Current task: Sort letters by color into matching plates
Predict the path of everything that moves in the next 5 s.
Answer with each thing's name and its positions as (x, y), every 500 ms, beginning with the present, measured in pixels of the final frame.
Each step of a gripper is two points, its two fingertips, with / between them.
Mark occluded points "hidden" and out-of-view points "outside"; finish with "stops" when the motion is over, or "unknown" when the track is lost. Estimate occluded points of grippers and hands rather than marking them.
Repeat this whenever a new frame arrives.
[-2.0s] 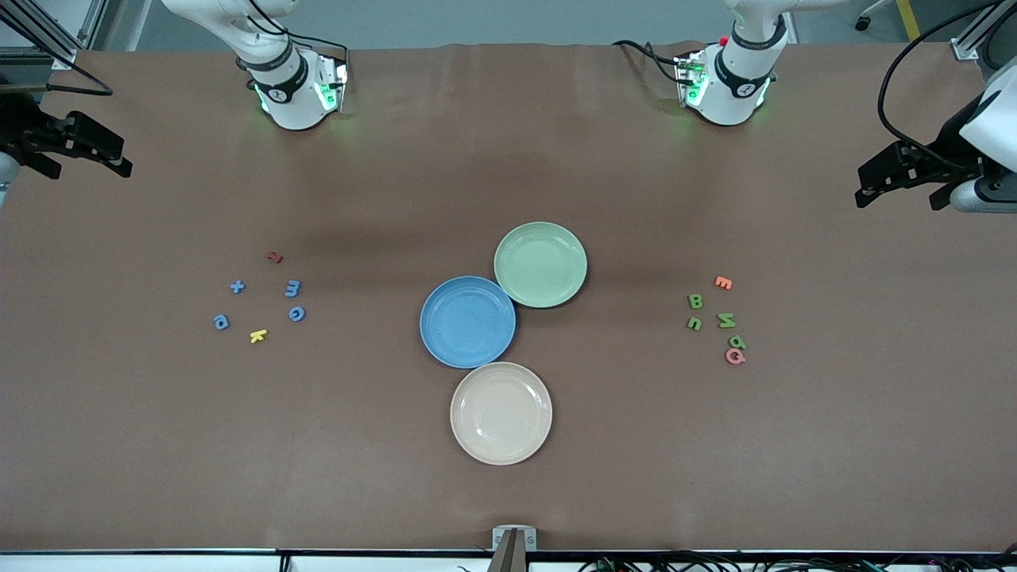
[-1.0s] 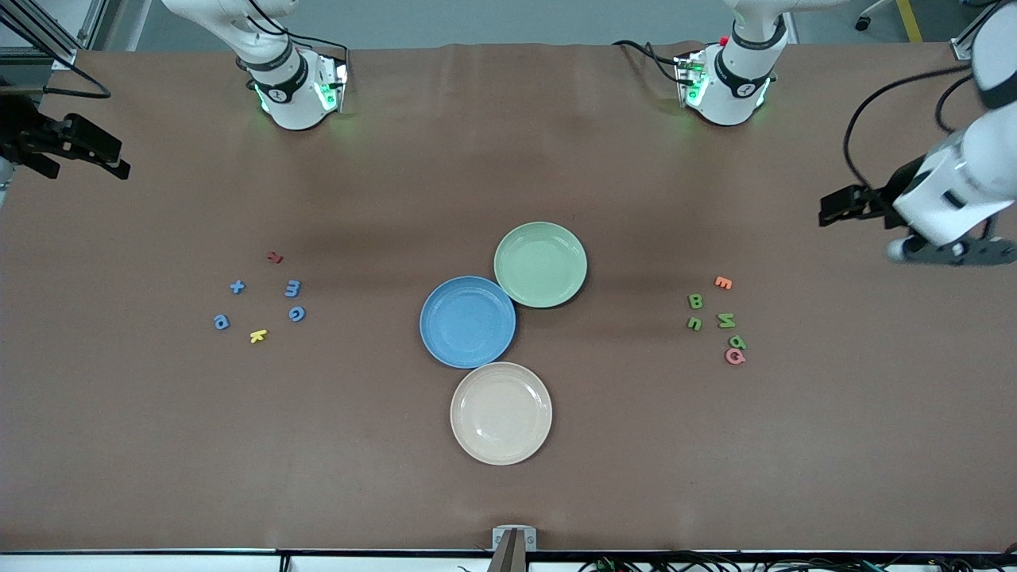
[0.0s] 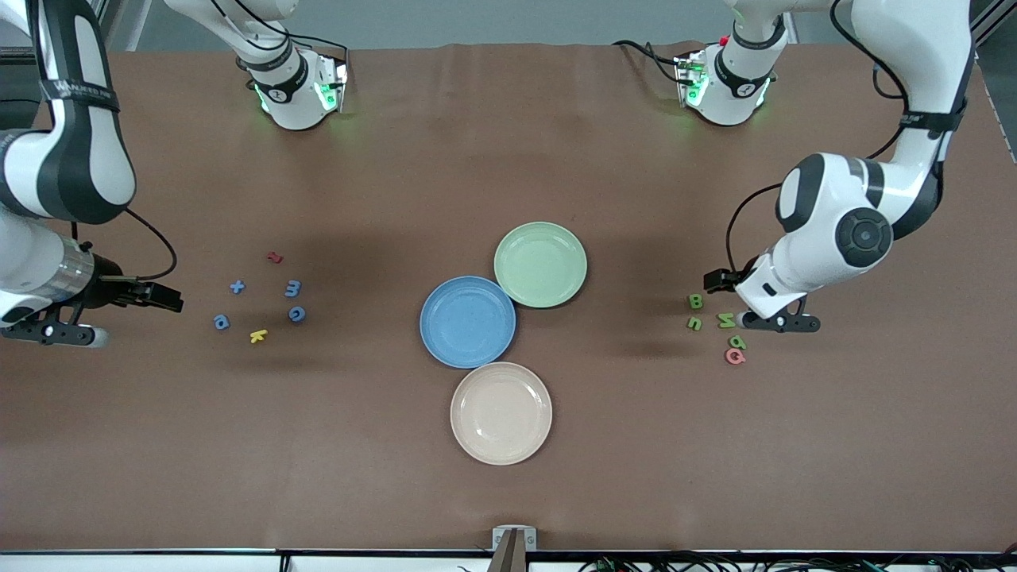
blue lowercase letter g: (221, 321) (221, 321) (221, 321) (221, 321) (221, 321) (221, 321) (221, 321) (220, 322) (217, 326) (227, 326) (294, 317)
robot's left gripper: (711, 290)/(756, 293) (689, 303)/(731, 307) (687, 309)/(727, 311) (677, 322)/(713, 321) (679, 323)/(706, 322) (684, 325)/(702, 324) (687, 330)/(700, 329) (670, 314)/(683, 313) (592, 266)/(606, 263) (541, 226)/(554, 223) (528, 233)/(540, 231)
robot's right gripper: (129, 302)/(178, 307) (149, 308)/(193, 312) (183, 309)/(224, 312) (198, 312)/(237, 315) (203, 320)/(237, 322) (209, 322)/(234, 324) (210, 322)/(235, 324) (214, 322)/(232, 324) (216, 325)/(227, 326) (213, 325)/(225, 326) (282, 318)/(293, 320)

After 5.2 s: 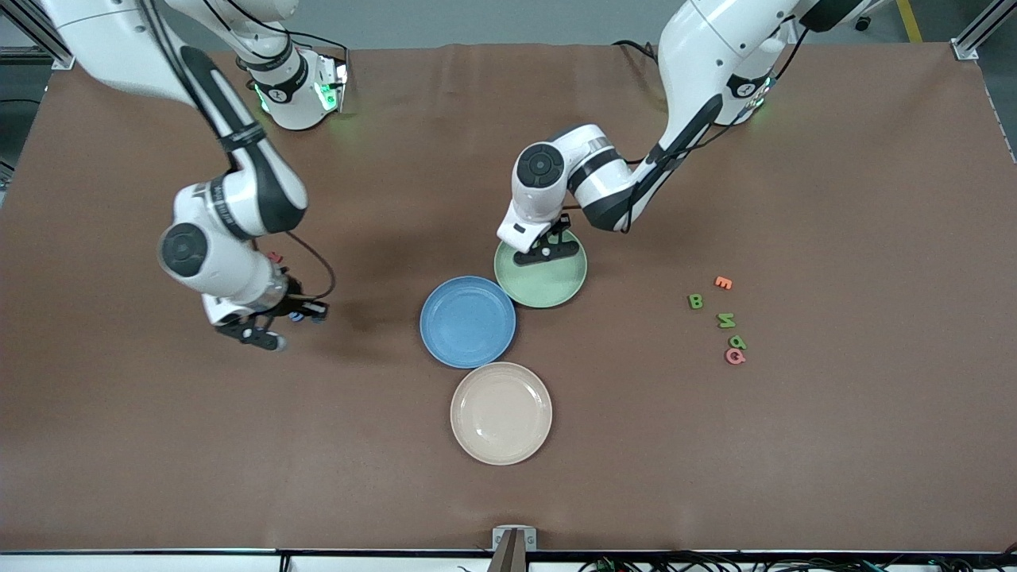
blue lowercase letter g: (315, 315) (391, 307) (446, 305) stops
robot's left gripper: (528, 243)/(541, 240) (523, 252)/(541, 248) (532, 266)/(573, 257) (592, 279)/(634, 273) (644, 286)/(687, 282) (677, 298)/(715, 292) (674, 301)/(703, 297) (680, 308)/(707, 304) (680, 306)/(701, 303) (682, 306)/(694, 304) (651, 293)/(663, 290)
robot's right gripper: (317, 311)/(328, 315) (408, 294)/(419, 300) (435, 301)/(445, 307) (443, 305)/(452, 311) (443, 306)/(454, 314) (435, 302)/(466, 325) (383, 315)/(420, 336) (323, 318)/(364, 333) (275, 322)/(315, 330) (266, 317)/(305, 323) (275, 314)/(312, 319)

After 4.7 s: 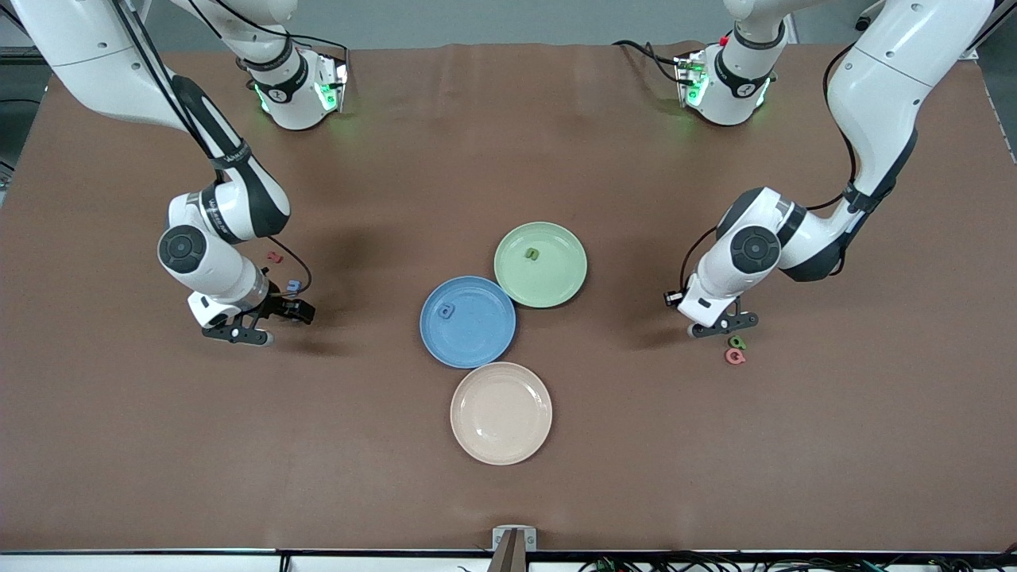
blue capital letter G: hidden (297, 313) (297, 313) (297, 313) hidden hidden hidden hidden (470, 311) stops
robot's left gripper: (679, 306)/(690, 303) (628, 281)/(640, 278) (561, 251)/(573, 248) (543, 240)/(555, 237) (543, 249)/(556, 245) (542, 264)/(577, 253) (593, 296)/(633, 286) (668, 307)/(709, 299) (712, 311)/(753, 304) (709, 317)/(748, 313) (705, 322)/(741, 318)
robot's right gripper: (269, 315)/(308, 320) (279, 315)/(313, 320) (285, 316)/(312, 319) (292, 318)/(308, 320) (292, 317)/(307, 319) (295, 316)/(310, 318) (347, 310)/(362, 315) (413, 302)/(427, 310) (456, 303)/(469, 312) (464, 307)/(476, 316) (454, 301)/(485, 325)

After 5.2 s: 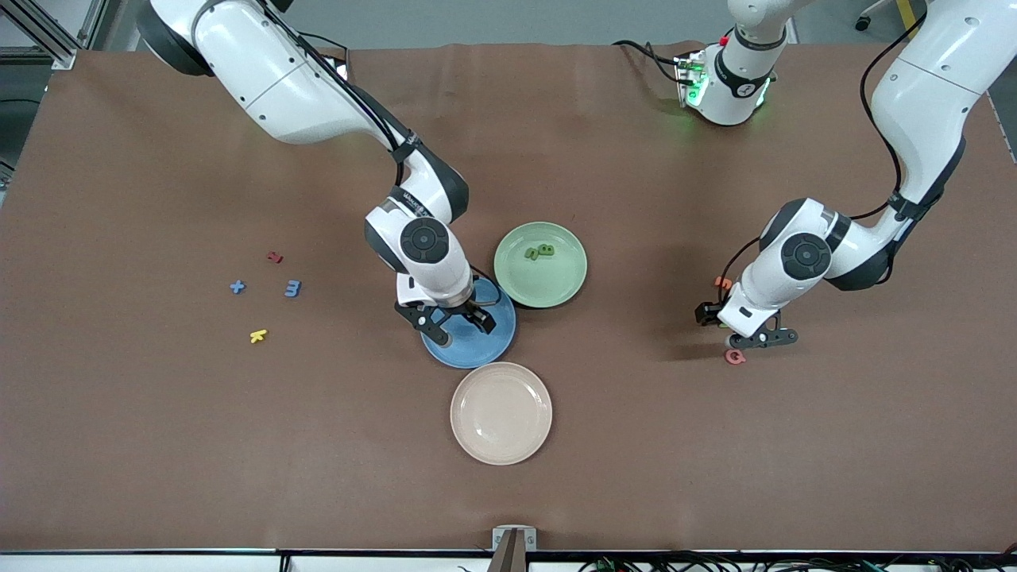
blue letter m: (292, 288) (292, 288) hidden hidden hidden (292, 288) (292, 288) (292, 288) (295, 288) (306, 288) (373, 291)
green letter N: (726, 319) (726, 319) (726, 319) hidden hidden hidden hidden hidden hidden (543, 272) (543, 272)
robot's left gripper: (705, 323)/(739, 319) (710, 325)/(731, 323) (714, 326)/(729, 325) (685, 315)/(700, 313) (596, 279)/(611, 275) (545, 261)/(560, 258) (536, 270)/(551, 266) (532, 273)/(556, 268) (537, 286)/(577, 276) (598, 302)/(639, 294) (669, 308)/(710, 303)
robot's right gripper: (452, 304)/(484, 328) (419, 310)/(453, 333) (343, 306)/(381, 322) (303, 301)/(341, 311) (277, 297)/(315, 304) (268, 291)/(306, 295) (277, 287)/(308, 290) (286, 289)/(302, 291) (288, 290)/(299, 291) (298, 288)/(309, 289) (362, 290)/(374, 293)

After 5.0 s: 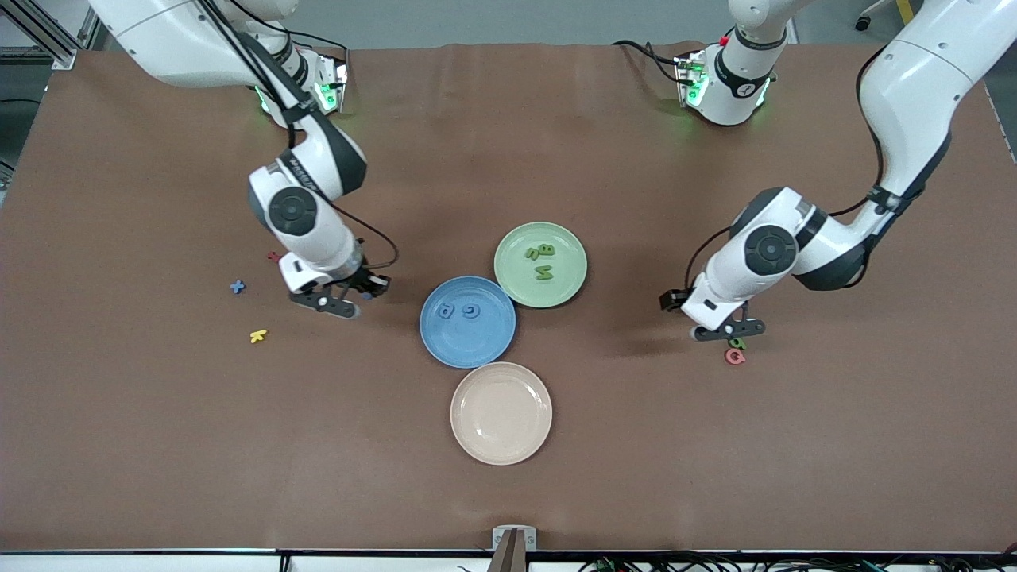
blue letter m: (373, 291) (450, 303) (470, 317) (472, 329) (467, 332) hidden (467, 332) stops
robot's left gripper: (670, 308)/(711, 303) (718, 316)/(761, 314) (721, 328)/(761, 326) (721, 334)/(757, 333) (724, 338)/(751, 337) (727, 341)/(746, 341) (730, 342)/(743, 342) (731, 342)/(743, 342) (725, 322)/(737, 321) (691, 297)/(704, 295) (607, 262)/(619, 260)
robot's right gripper: (363, 290)/(374, 293) (438, 301)/(448, 306) (458, 312)/(468, 317) (462, 323)/(473, 328) (455, 320)/(479, 334) (433, 323)/(467, 343) (373, 318)/(410, 335) (285, 303)/(323, 313) (240, 292)/(278, 297) (209, 287)/(247, 289) (219, 282)/(256, 283)

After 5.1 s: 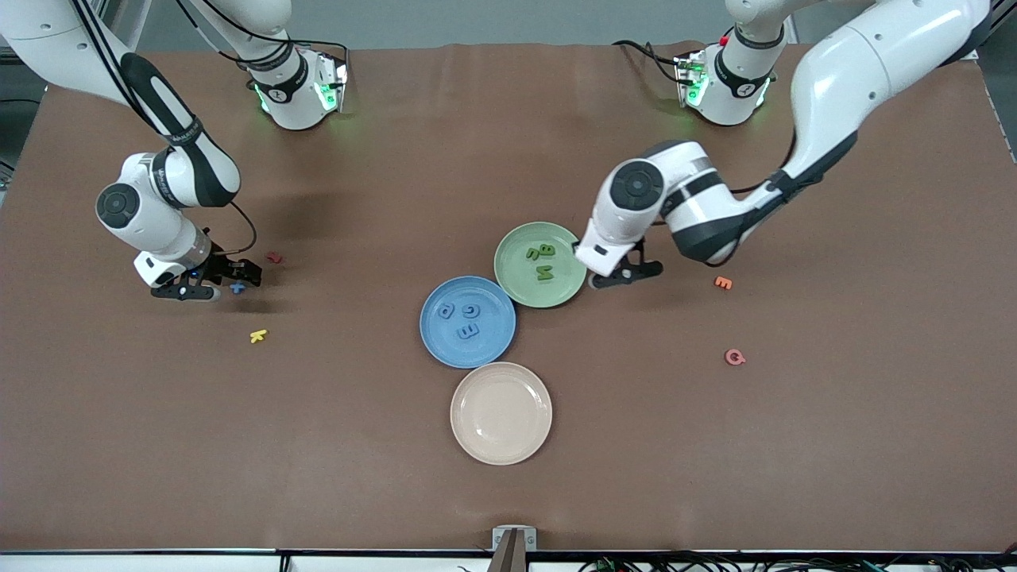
robot's left gripper: (595, 258)/(607, 255) (554, 248)/(566, 245) (547, 248)/(561, 245) (535, 251)/(573, 243) (545, 267)/(584, 256) (553, 272)/(595, 264) (582, 269)/(625, 268) (671, 279)/(717, 283) (822, 266)/(874, 264) (882, 246)/(943, 244) (881, 238)/(945, 236)
robot's right gripper: (221, 281)/(257, 283) (223, 284)/(254, 284) (222, 288)/(251, 288) (228, 290)/(242, 290) (228, 291)/(242, 291) (265, 301)/(279, 302) (338, 305)/(352, 309) (421, 311)/(434, 318) (471, 316)/(483, 323) (482, 313)/(504, 327) (470, 310)/(504, 332)

